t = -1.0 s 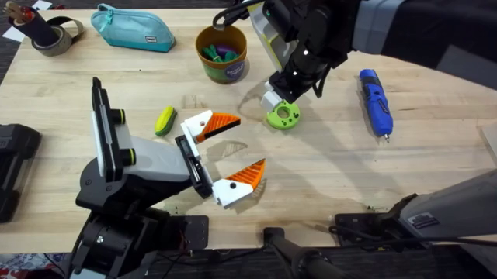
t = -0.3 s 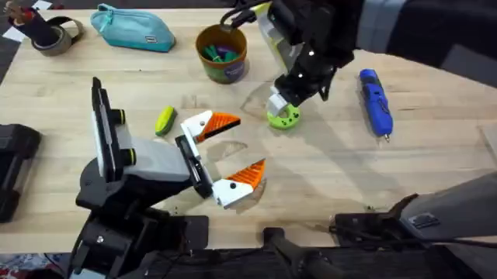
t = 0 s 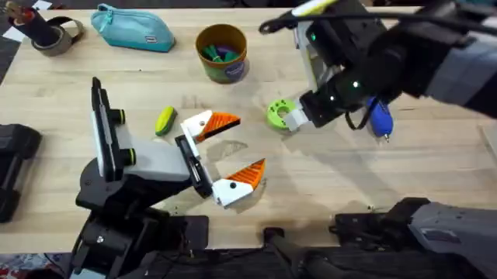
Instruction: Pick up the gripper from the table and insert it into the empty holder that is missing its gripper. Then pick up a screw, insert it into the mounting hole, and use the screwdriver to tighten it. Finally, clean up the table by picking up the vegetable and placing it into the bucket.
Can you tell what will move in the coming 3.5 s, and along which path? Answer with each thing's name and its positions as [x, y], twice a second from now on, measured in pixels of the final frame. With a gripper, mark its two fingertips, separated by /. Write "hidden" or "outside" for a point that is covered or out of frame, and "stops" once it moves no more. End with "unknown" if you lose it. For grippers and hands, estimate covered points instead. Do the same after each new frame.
robot's right gripper: [295, 122]/[319, 109] [288, 124]/[310, 112] [289, 119]/[304, 112] [292, 118]/[302, 113] [293, 117]/[300, 114] [294, 117]/[300, 114] stops

